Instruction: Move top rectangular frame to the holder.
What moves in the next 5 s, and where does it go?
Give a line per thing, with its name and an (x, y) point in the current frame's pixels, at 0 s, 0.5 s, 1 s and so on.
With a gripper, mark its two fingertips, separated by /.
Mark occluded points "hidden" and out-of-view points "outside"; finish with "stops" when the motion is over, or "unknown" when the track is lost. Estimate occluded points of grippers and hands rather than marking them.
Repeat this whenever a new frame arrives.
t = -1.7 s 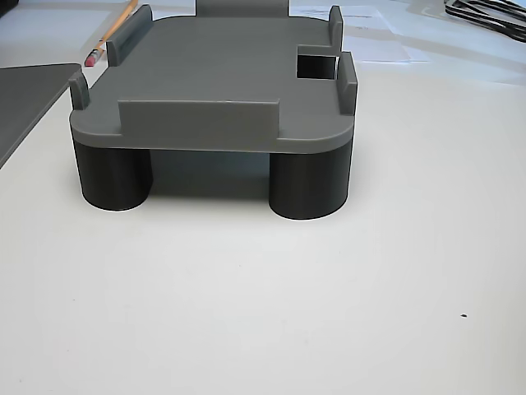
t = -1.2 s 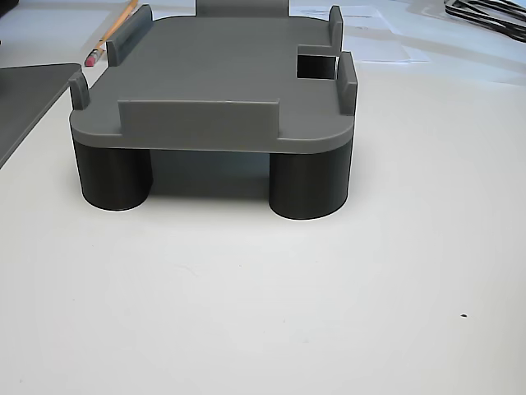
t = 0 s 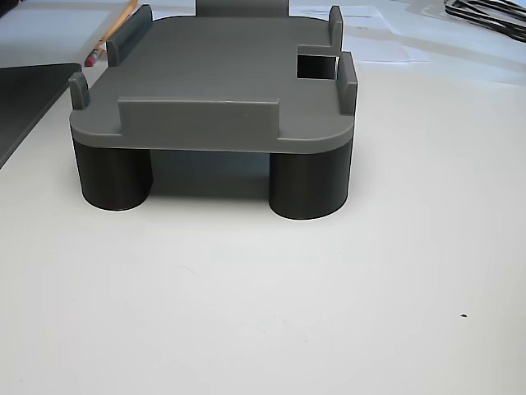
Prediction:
rectangular frame with tan adhesive backing: hidden hidden hidden (233, 0) (230, 10) (225, 23) (222, 36) (222, 50) (222, 63) stops
black robot gripper: outside outside outside outside outside outside (96, 53)/(121, 49) (85, 54)/(128, 49) (73, 55)/(135, 49) outside outside

